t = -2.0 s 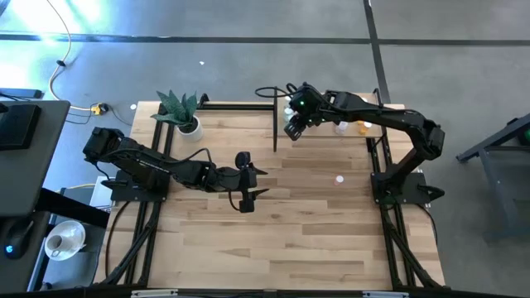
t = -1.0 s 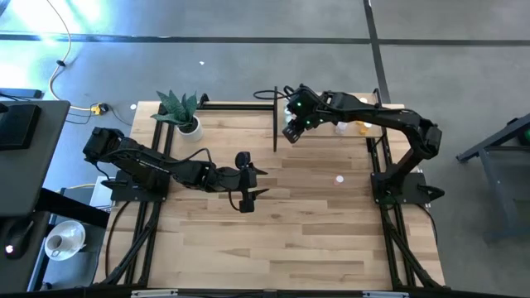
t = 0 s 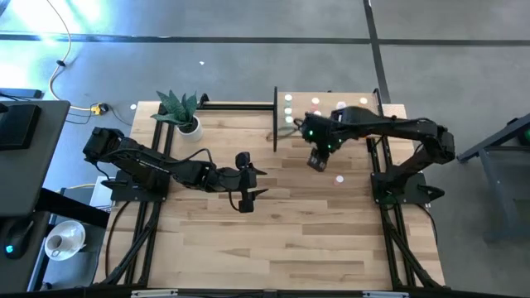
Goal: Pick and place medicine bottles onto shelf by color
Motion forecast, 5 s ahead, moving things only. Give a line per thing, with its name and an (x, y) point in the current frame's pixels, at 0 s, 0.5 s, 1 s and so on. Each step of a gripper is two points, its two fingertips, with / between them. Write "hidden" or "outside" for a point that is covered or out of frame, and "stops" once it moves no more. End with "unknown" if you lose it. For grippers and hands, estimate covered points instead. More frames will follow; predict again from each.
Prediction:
pink bottle with white cap: (339, 180) hidden (339, 180) (339, 180) hidden hidden hidden hidden hidden (317, 132) hidden
robot's right gripper: (315, 154)/(318, 147) (332, 170)/(335, 163) (344, 178)/(349, 173) (341, 180)/(345, 175) (338, 179)/(344, 173) (336, 179)/(343, 174) (336, 182)/(344, 176) (338, 181)/(342, 178) (324, 182)/(327, 178) (315, 131)/(318, 127) (319, 120)/(323, 116)

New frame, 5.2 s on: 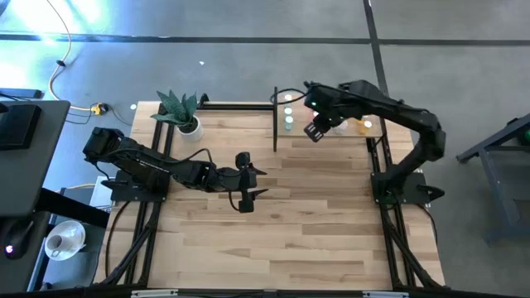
robot's left gripper: (267, 175)/(268, 189) (267, 175)/(268, 189) (267, 175)/(268, 189) (267, 175)/(268, 189) (266, 175)/(267, 189) (266, 175)/(267, 189) (266, 175)/(267, 189) (261, 178)/(261, 192) (242, 173)/(243, 186) (224, 163)/(226, 177) (211, 156)/(213, 169)
robot's right gripper: (321, 123)/(324, 120) (316, 127)/(319, 124) (316, 126)/(320, 123) (315, 128)/(319, 126) (315, 129)/(320, 125) (315, 128)/(322, 123) (317, 126)/(324, 121) (324, 134)/(330, 127) (326, 150)/(330, 141) (335, 163)/(338, 155) (341, 168)/(343, 160)

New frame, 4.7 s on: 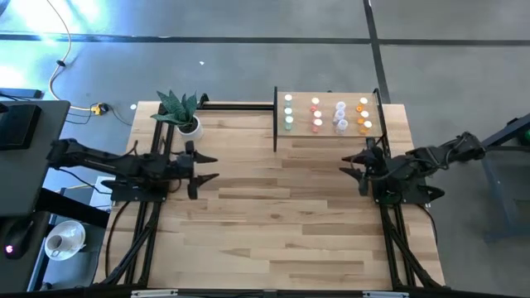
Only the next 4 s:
robot's left gripper: (219, 161)/(220, 175) (208, 156)/(210, 169) stops

